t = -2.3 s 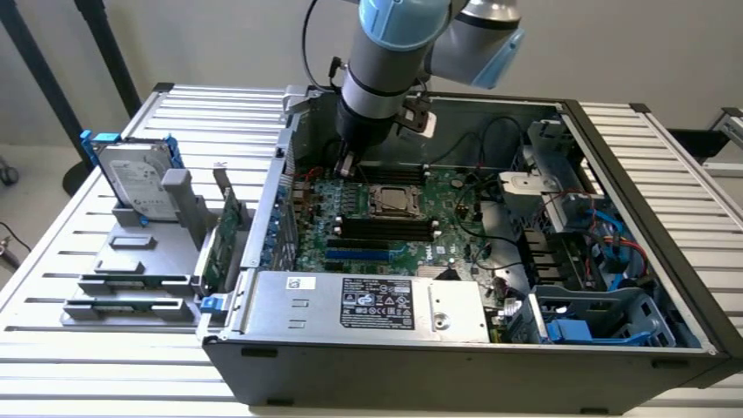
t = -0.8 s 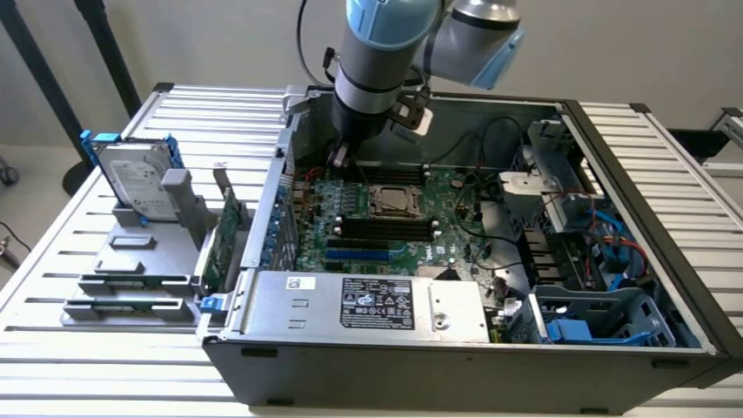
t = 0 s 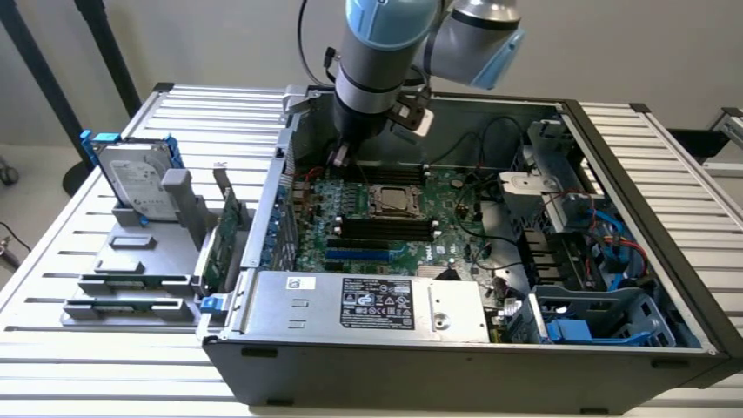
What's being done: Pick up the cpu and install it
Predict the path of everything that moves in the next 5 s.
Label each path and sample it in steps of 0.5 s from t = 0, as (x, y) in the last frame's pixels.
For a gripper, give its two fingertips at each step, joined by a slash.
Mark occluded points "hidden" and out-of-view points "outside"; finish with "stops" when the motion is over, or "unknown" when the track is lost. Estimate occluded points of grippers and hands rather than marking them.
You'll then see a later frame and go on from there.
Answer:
metal CPU socket lever: (363, 173) (365, 172) (367, 171) (374, 172) (381, 173) stops
gripper: (347, 161)/(347, 161) (351, 160)/(351, 160) (356, 159)/(356, 159) (364, 159)/(364, 159) (372, 160)/(372, 159) (374, 161)/(374, 160) (373, 164)/(373, 164) (371, 168)/(371, 168) (371, 172)/(371, 172) stops

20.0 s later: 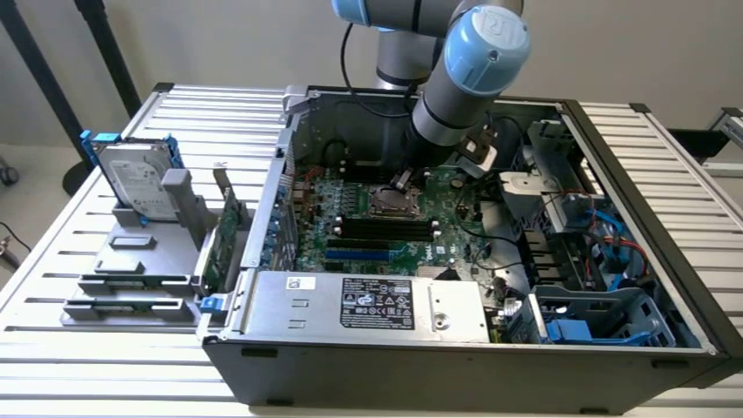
gripper: (401, 184)/(401, 184) (401, 183)/(401, 183) (401, 181)/(401, 181) (401, 180)/(401, 179) (398, 182)/(398, 181) (395, 183)/(395, 182) (393, 181)/(393, 181) (391, 182)/(391, 182) (389, 184)/(389, 184) stops

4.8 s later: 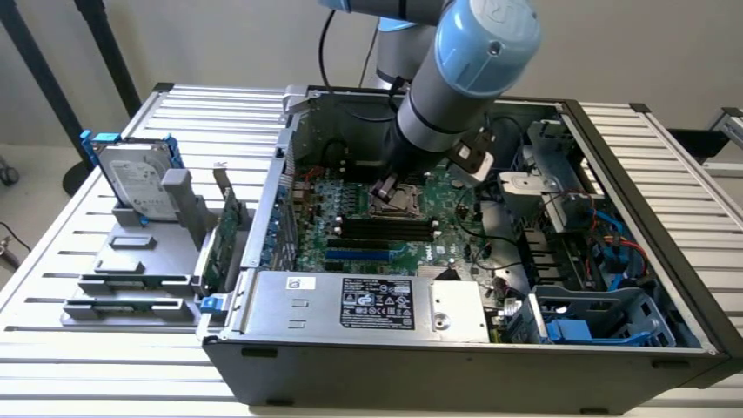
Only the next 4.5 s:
gripper: (386, 188)/(386, 187) (386, 190)/(386, 189) (386, 191)/(386, 191) (385, 193)/(386, 193) (382, 195)/(382, 195) (376, 196)/(376, 195) (372, 196)/(372, 196) (370, 198)/(370, 198) stops

